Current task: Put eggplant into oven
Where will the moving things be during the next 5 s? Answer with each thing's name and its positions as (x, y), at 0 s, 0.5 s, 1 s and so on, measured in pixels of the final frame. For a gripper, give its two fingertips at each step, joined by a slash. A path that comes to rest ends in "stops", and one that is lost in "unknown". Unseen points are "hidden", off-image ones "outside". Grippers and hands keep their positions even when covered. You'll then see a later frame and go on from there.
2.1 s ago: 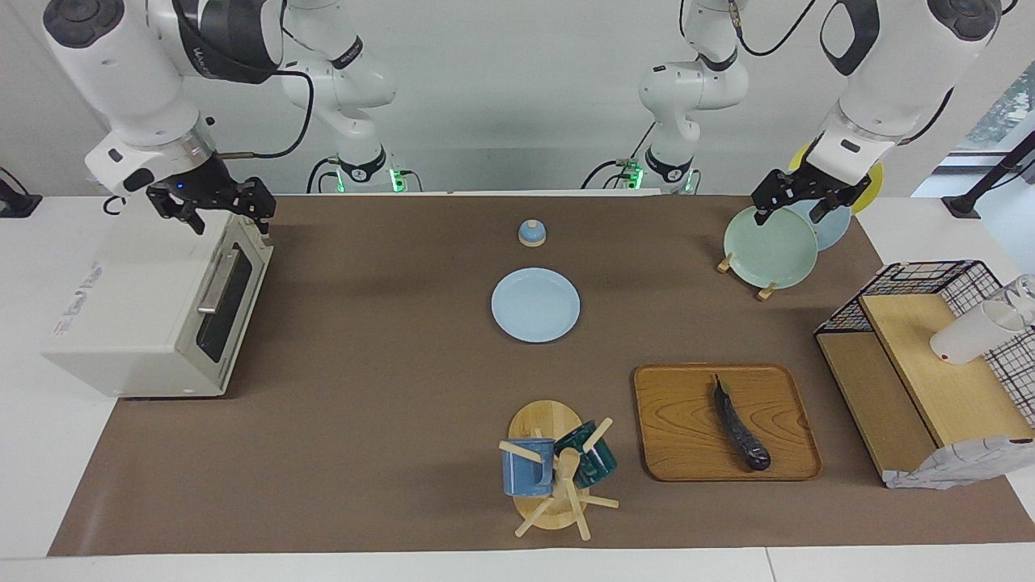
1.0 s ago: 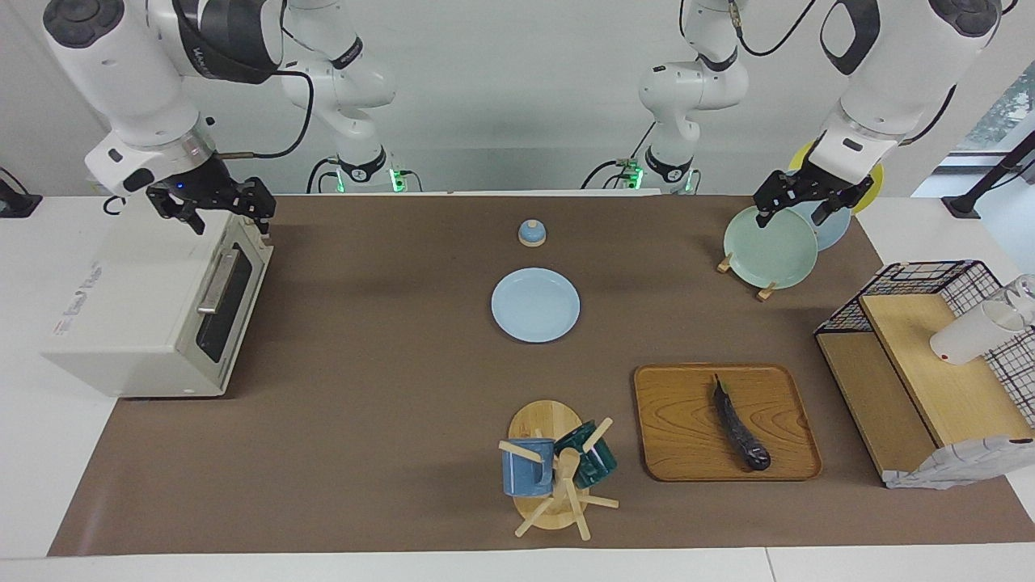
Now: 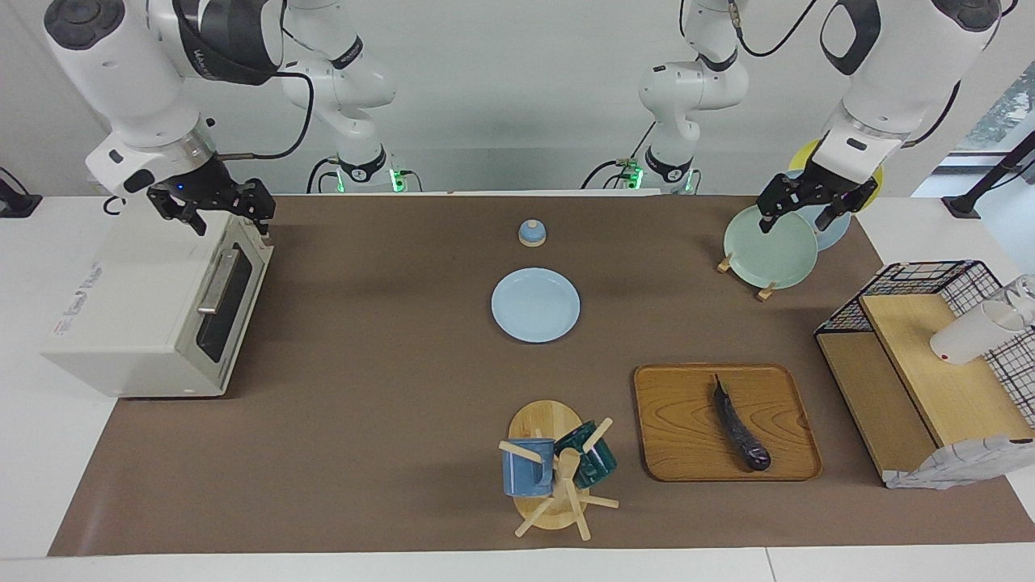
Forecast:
dark purple eggplant: (741, 428) (741, 428) (741, 428) (741, 428) (741, 428) (741, 428) (741, 425) (704, 362) (621, 300) (551, 286) (535, 293)
oven door with glass window: (230, 301) (230, 301) (230, 301) (230, 301) (232, 302) (239, 304) (259, 314) (276, 324) stops
robot's left gripper: (768, 228)/(820, 225) (764, 242)/(815, 239) (767, 318)/(817, 314) (739, 389)/(785, 388) (713, 417)/(758, 417) (708, 418)/(746, 418) (722, 418)/(734, 418) (703, 341)/(716, 341) (587, 281)/(600, 280) (518, 274)/(529, 274) (522, 293)/(533, 293)
robot's right gripper: (204, 231)/(261, 231) (229, 248)/(243, 248) (230, 276)/(231, 276) (224, 279)/(224, 279) (223, 278)/(223, 278) (271, 291)/(272, 291) (310, 315)/(311, 315) (327, 331)/(327, 331) (361, 337)/(361, 337) (381, 328)/(408, 329) (388, 319)/(433, 319)

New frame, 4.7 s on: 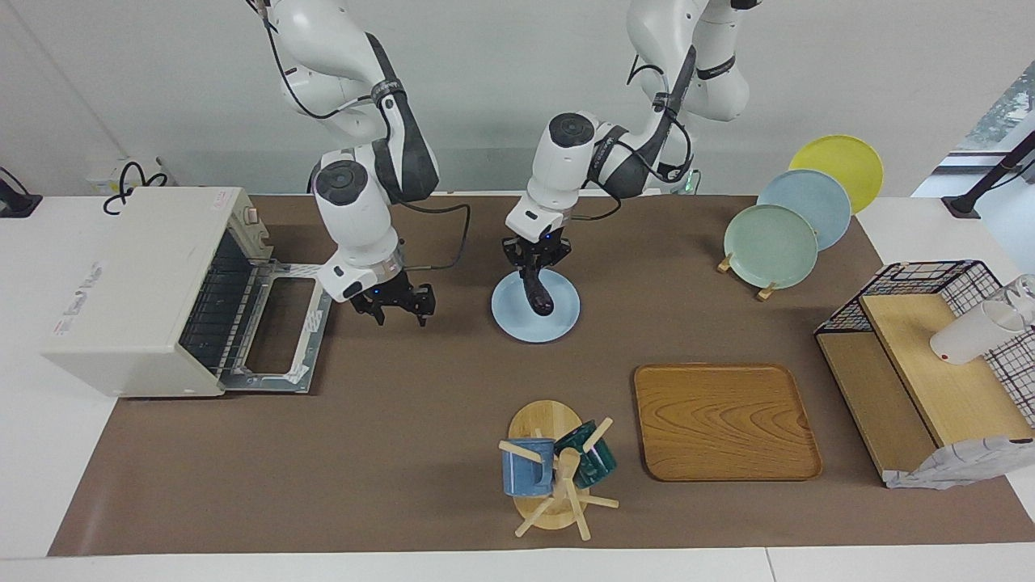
dark purple eggplant: (535, 285) (535, 297) (535, 307) (535, 307) (535, 307) (536, 307) (540, 304) (516, 307) (423, 316) (304, 314) (246, 310)
light blue plate: (535, 304) (535, 304) (535, 304) (535, 304) (535, 304) (535, 304) (539, 302) (509, 307) (417, 317) (301, 315) (246, 310)
robot's left gripper: (521, 279)/(532, 279) (522, 298)/(533, 297) (519, 301)/(542, 300) (547, 299)/(591, 296) (622, 296)/(669, 294) (694, 280)/(743, 279) (733, 260)/(784, 257) (755, 238)/(808, 236) (761, 234)/(814, 231) (760, 231)/(814, 229) (758, 217)/(811, 216)
robot's right gripper: (384, 323)/(421, 324) (388, 319)/(433, 319) (388, 319)/(433, 319) (416, 309)/(463, 306) (536, 292)/(580, 286) (561, 299)/(600, 293) (571, 297)/(583, 295) (553, 302)/(554, 302) (466, 319)/(467, 319) (344, 305)/(346, 305) (294, 302)/(295, 302)

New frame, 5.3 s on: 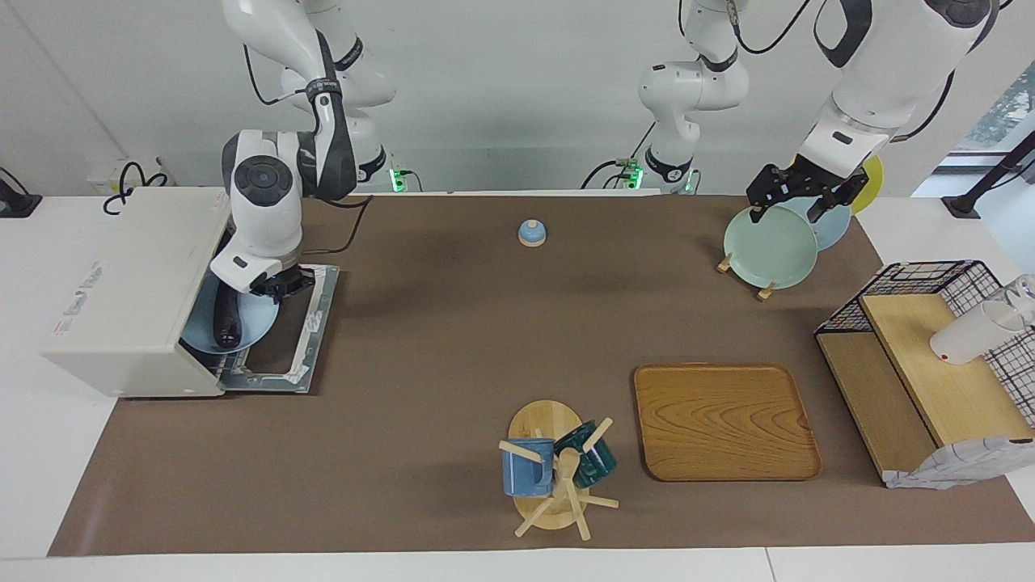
light blue plate: (228, 310) (230, 309) (231, 309) (231, 309) (231, 309) (223, 306) (206, 303) (189, 302) stops
oven door with glass window: (281, 327) (281, 327) (281, 327) (281, 327) (281, 327) (274, 323) (255, 313) (233, 301) stops
robot's right gripper: (278, 301)/(279, 301) (273, 299)/(290, 298) (322, 308)/(322, 308) (340, 334)/(340, 334) (327, 338)/(327, 337) (321, 332)/(322, 332) (268, 304)/(268, 304) (226, 283)/(227, 283) (225, 240)/(227, 240) (219, 234)/(262, 231) (218, 227)/(280, 222)

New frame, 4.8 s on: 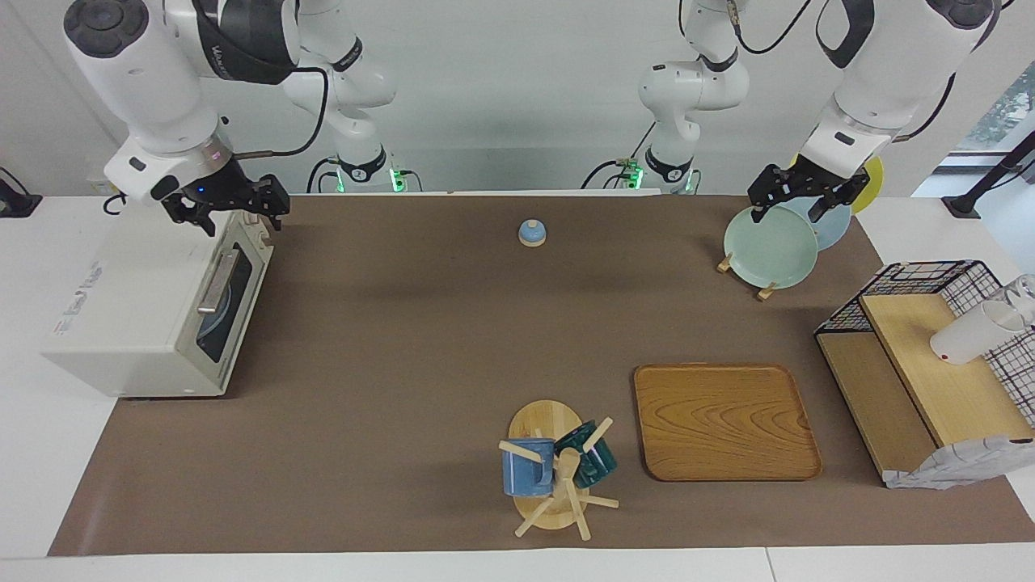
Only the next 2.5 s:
robot's right gripper: (216, 230)/(277, 225) (221, 229)/(281, 223) (217, 217)/(276, 213) (215, 214)/(274, 210) stops

